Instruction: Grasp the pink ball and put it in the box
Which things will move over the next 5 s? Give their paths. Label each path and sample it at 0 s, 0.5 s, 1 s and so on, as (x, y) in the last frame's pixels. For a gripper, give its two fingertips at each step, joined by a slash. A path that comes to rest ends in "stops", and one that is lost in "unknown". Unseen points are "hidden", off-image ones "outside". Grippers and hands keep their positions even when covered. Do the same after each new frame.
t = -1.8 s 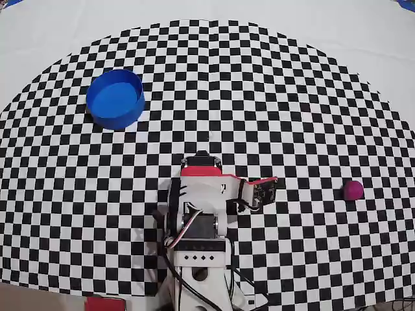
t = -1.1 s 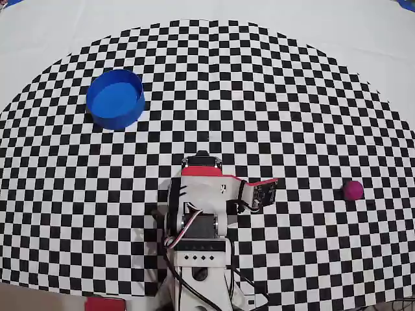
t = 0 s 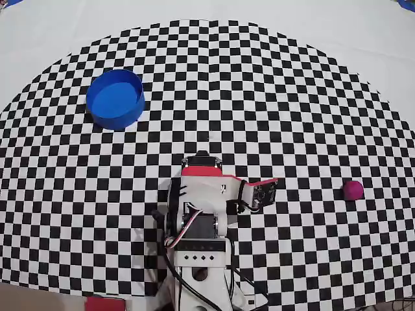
gripper: (207, 139)/(207, 138) (207, 139)/(207, 138) (207, 139)/(207, 138) (207, 127)/(207, 127) (206, 98)/(206, 98) (206, 88)/(206, 88) (211, 87)/(210, 87) (215, 84)/(215, 84) (215, 84)/(182, 85) (221, 85)/(180, 85) (248, 87)/(208, 81)

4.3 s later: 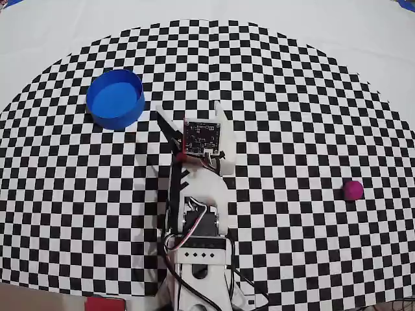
gripper: (216, 85)/(175, 85) (236, 86)/(195, 83) (269, 90)/(229, 80) (301, 103)/(264, 86) (324, 116)/(289, 95) (348, 135)/(316, 108) (362, 151)/(333, 121) (371, 164)/(345, 132) (378, 175)/(354, 141) (378, 178)/(355, 144) (378, 182)/(356, 149)

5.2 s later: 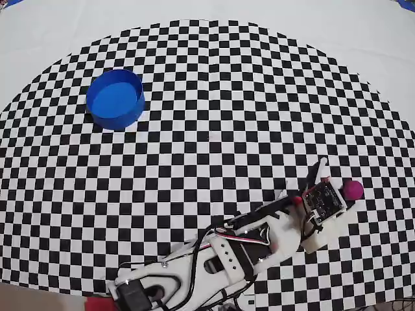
gripper: (376, 185)/(354, 153) (376, 185)/(355, 154) (380, 183)/(359, 152) (383, 182)/(363, 152) (385, 183)/(365, 154) (387, 183)/(367, 155) (390, 184)/(371, 156) (391, 185)/(373, 158) (387, 188)/(370, 161) (392, 186)/(375, 159) (392, 186)/(375, 160)

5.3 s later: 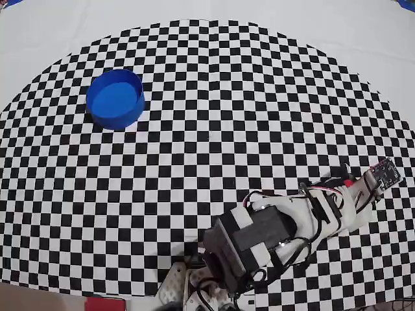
gripper: (392, 186)/(375, 160) (392, 186)/(375, 160) (393, 186)/(376, 160) (393, 186)/(376, 161) (389, 189)/(373, 164) (389, 189)/(372, 164) (388, 190)/(372, 165) (389, 188)/(372, 163) (389, 188)/(372, 163) (390, 186)/(384, 177) (390, 186)/(384, 177)

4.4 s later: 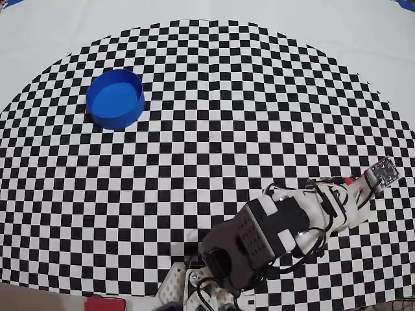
gripper: (389, 186)/(382, 176) (390, 186)/(384, 177) (392, 184)/(387, 175) (402, 176)/(396, 167) (408, 170)/(403, 161) outside/(410, 154) outside/(413, 149) outside/(410, 139) (411, 141)/(404, 132) (397, 127)/(389, 118) (375, 105)/(365, 97)

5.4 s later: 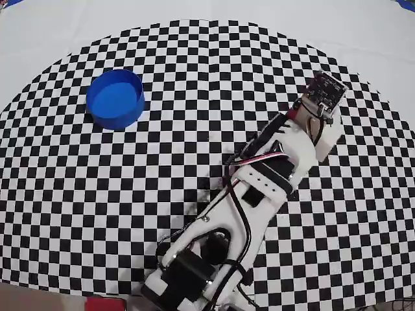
gripper: (350, 85)/(339, 78) (321, 69)/(309, 63) (288, 56)/(275, 53) (252, 47)/(239, 46) (203, 46)/(190, 47) (178, 51)/(165, 53) (157, 58)/(145, 62) (145, 62)/(134, 66) (140, 60)/(129, 64) (131, 64)/(120, 69) (127, 64)/(116, 68)

